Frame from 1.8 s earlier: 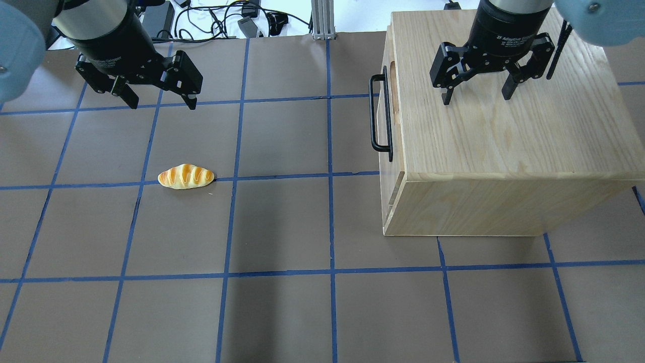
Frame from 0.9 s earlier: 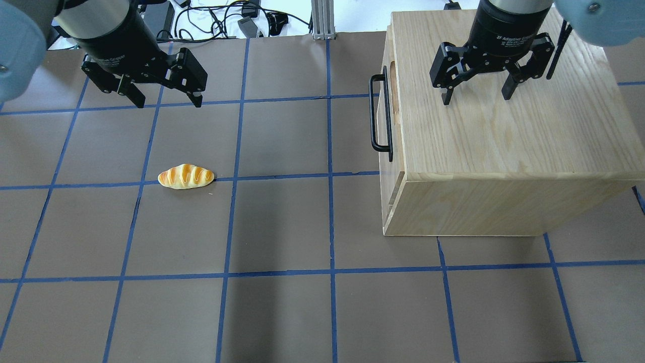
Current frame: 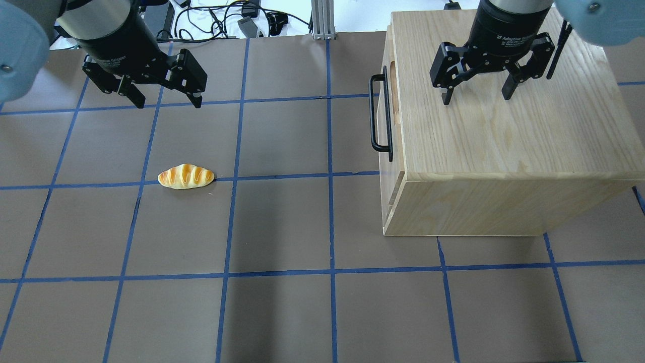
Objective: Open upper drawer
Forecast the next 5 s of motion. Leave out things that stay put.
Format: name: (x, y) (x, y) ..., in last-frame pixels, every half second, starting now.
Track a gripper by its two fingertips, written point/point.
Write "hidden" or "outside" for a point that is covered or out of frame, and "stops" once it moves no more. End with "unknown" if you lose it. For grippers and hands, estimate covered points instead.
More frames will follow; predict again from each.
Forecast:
wooden drawer with black handle: (461, 116) (461, 116) (461, 116) (461, 116) (461, 116) (461, 116) (461, 116) (461, 116) (458, 116) (448, 116) (431, 116)
robot's left gripper: (146, 105)/(198, 104) (174, 104)/(222, 99) (221, 103)/(264, 92) (277, 101)/(317, 84) (323, 111)/(363, 91) (337, 120)/(377, 102) (343, 127)/(383, 111) (344, 128)/(384, 115) (335, 127)/(375, 115) (325, 123)/(364, 113) (308, 119)/(347, 109)

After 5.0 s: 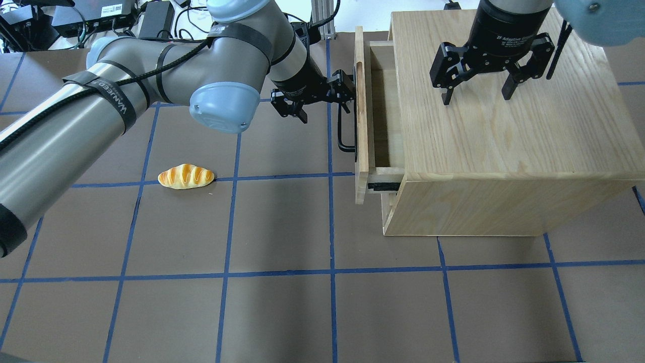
wooden drawer with black handle: (430, 116) (414, 116) (398, 117) (383, 117) (368, 117) (351, 117) (344, 117) stops
robot's left gripper: (307, 119)/(346, 109) (288, 116)/(327, 106) (275, 116)/(313, 106) (263, 115)/(302, 107) (245, 114)/(284, 108) (230, 112)/(268, 105) (221, 112)/(259, 105) (207, 113)/(247, 106) (155, 111)/(203, 111) (114, 105)/(167, 108) (112, 101)/(166, 103)

